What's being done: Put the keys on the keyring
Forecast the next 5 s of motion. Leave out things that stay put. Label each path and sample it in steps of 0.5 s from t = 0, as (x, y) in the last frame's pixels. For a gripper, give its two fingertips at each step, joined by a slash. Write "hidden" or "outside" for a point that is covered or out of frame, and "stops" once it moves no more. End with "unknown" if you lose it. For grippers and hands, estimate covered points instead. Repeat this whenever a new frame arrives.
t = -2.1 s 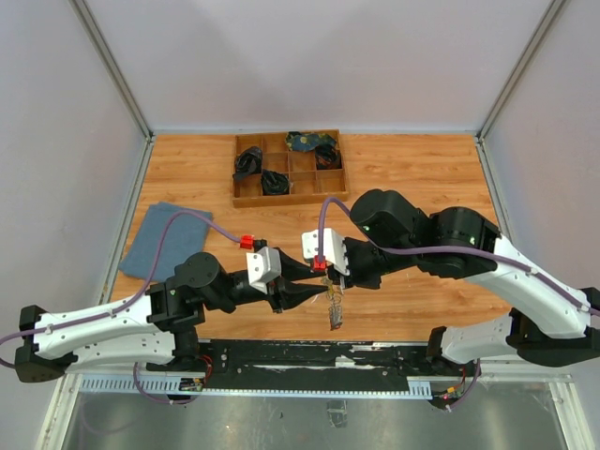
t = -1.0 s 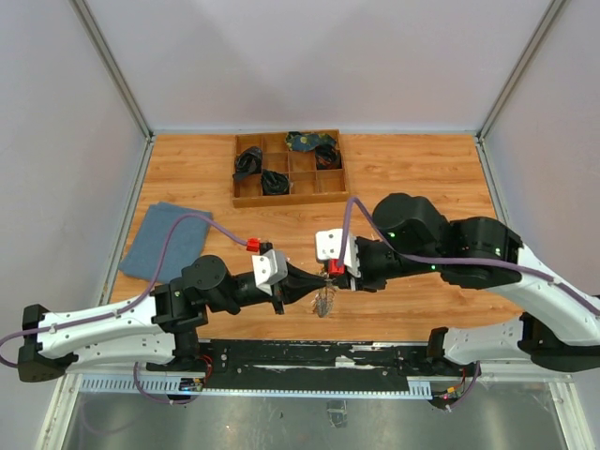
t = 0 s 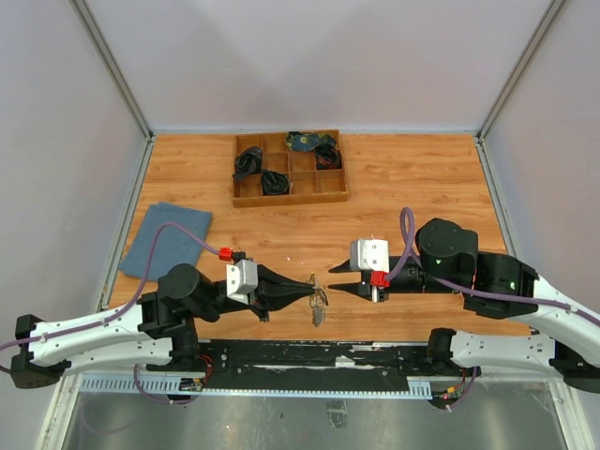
large metal keyring with tagged keys: (318, 300) (315, 302) (316, 302) (314, 300) (315, 302) (318, 300) (317, 300) (316, 301) (318, 300) (327, 299) (338, 296)
robot's left gripper: (315, 288)/(315, 288) (314, 289)/(314, 289) (314, 289)/(314, 289) (313, 289)/(313, 289) (315, 289)/(315, 289) (315, 289)/(315, 289) (315, 289)/(315, 289) (315, 289)/(315, 289) (313, 286)/(314, 287) (316, 275)/(319, 289) (326, 272)/(330, 290)
robot's right gripper: (328, 285)/(328, 273) (323, 291)/(323, 280) (322, 289)/(321, 286) (321, 291)/(321, 289) (321, 291)/(320, 288) (330, 286)/(330, 279) (318, 293)/(318, 284) (316, 293)/(315, 287) (315, 290)/(315, 289) (334, 282)/(334, 281) (343, 283)/(343, 282)

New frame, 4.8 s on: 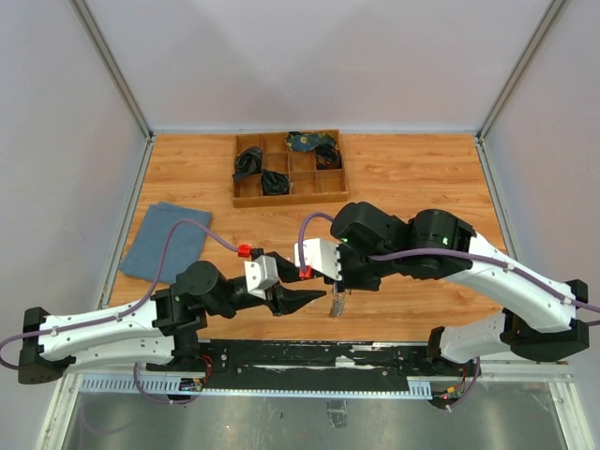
large metal keyring with tagged keys: (337, 296) (338, 296) (332, 301) (334, 298) (323, 296) (314, 298) (306, 278) (312, 296) (314, 292) (311, 285) (310, 296)
robot's left gripper: (323, 274)/(326, 291) (334, 274)/(338, 291) (336, 278)/(337, 286) (337, 282)/(337, 282) (322, 285)/(322, 285) (314, 285)/(314, 285) (306, 259)/(306, 259) (311, 274)/(311, 274) stops
robot's right gripper: (343, 282)/(343, 281) (342, 283)/(341, 282) (339, 284)/(339, 283) (339, 284)/(339, 282) (344, 285)/(345, 272) (322, 290)/(322, 276) (336, 264)/(336, 249) (329, 272)/(328, 255) (321, 274)/(320, 261) (315, 281)/(314, 271) (314, 280)/(314, 273)

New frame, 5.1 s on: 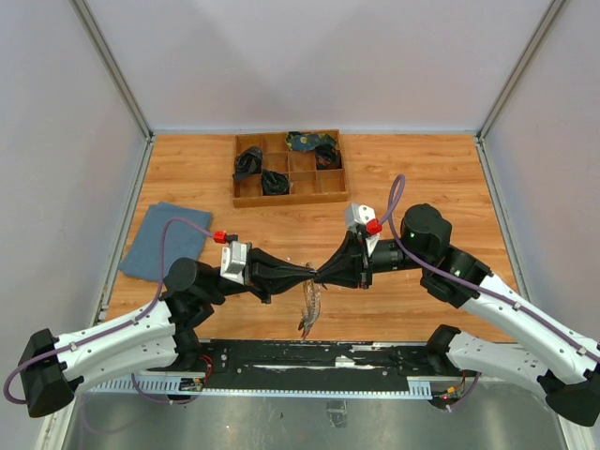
large metal keyring with tagged keys: (310, 300) (318, 286) (330, 283) (332, 294) (328, 297) (329, 293) (329, 292) (321, 285) (319, 284) (319, 293) (318, 291)
robot's left gripper: (314, 273)/(314, 273) (313, 271)/(313, 274) (312, 256)/(314, 272) (322, 261)/(325, 280) (329, 260)/(333, 277) (334, 268)/(334, 270) (330, 270)/(330, 270) (321, 271)/(321, 271) stops
robot's right gripper: (314, 278)/(314, 275) (319, 275)/(319, 274) (336, 273)/(336, 271) (342, 272)/(342, 271) (338, 274)/(338, 273) (337, 273)/(337, 272) (337, 272)/(338, 265) (335, 271)/(337, 264) (328, 274)/(329, 264) (324, 274)/(326, 265) (325, 270)/(325, 269)

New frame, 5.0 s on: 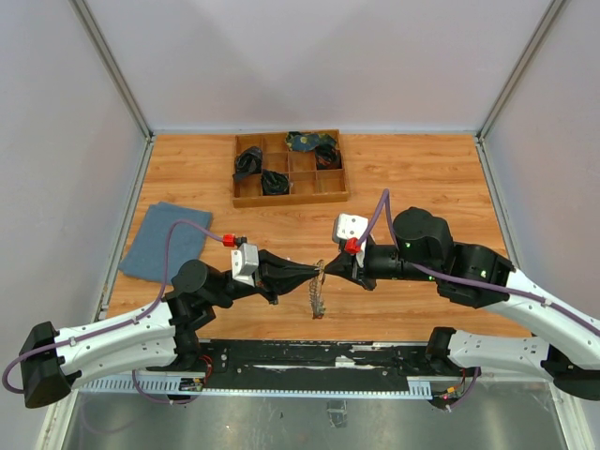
large metal keyring with tagged keys: (318, 291) (316, 282) (320, 292) (317, 287) (319, 293) (320, 296) (317, 290) (322, 293) (331, 289) stops
robot's left gripper: (318, 271)/(318, 271) (318, 271)/(318, 271) (318, 272)/(318, 272) (319, 271)/(319, 271) (318, 271)/(318, 271) (319, 274)/(319, 274) (320, 275)/(320, 275) (319, 271)/(320, 281) (324, 266)/(326, 279) (329, 267)/(331, 280) (332, 268)/(333, 277)
robot's right gripper: (325, 270)/(325, 269) (327, 272)/(328, 271) (326, 272)/(326, 271) (324, 275)/(325, 271) (336, 269)/(338, 260) (324, 277)/(325, 269) (320, 278)/(321, 276) (325, 276)/(325, 275) (338, 276)/(338, 275) stops

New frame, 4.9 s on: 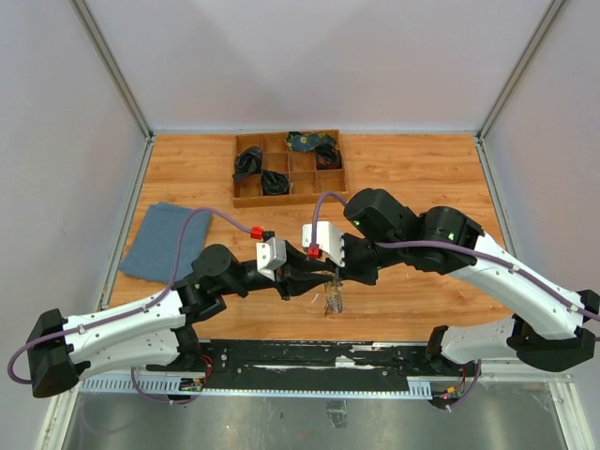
large metal keyring with tagged keys: (333, 292) (334, 292) (327, 292) (315, 297) (315, 295) (311, 295) (313, 296) stops
robot's left gripper: (332, 268)/(333, 277) (333, 273)/(333, 276) (327, 277)/(327, 277) (312, 282)/(312, 282) (310, 280)/(310, 280) (312, 280)/(312, 280) stops
robot's right gripper: (337, 278)/(337, 277) (336, 278)/(336, 277) (338, 272)/(338, 265) (333, 281)/(334, 272) (318, 285)/(319, 275) (312, 297)/(312, 279) (327, 290)/(329, 273) (320, 296)/(321, 277) (317, 286)/(317, 281) (322, 283)/(322, 282) (324, 283)/(324, 281)

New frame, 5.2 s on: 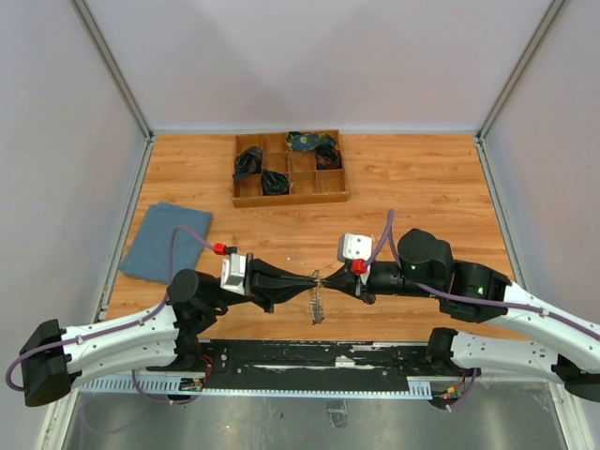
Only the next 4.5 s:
large metal keyring with tagged keys: (317, 297) (314, 290) (308, 275) (295, 262) (298, 261) (315, 261) (319, 260) stops
robot's left gripper: (316, 282)/(316, 282) (315, 277)/(315, 277) (308, 256)/(308, 256) (288, 237)/(288, 237) (298, 248)/(298, 248) (323, 245)/(324, 246) (328, 238)/(335, 245) (254, 205)/(284, 209) (205, 226)/(237, 221) (186, 240)/(217, 236)
robot's right gripper: (324, 283)/(324, 281) (334, 286)/(337, 269) (345, 264)/(367, 234) (362, 246)/(391, 231) (372, 253)/(401, 236) (378, 260)/(409, 244) (382, 262)/(415, 250) (386, 257)/(419, 243) (424, 247)/(465, 236) (432, 261)/(474, 252)

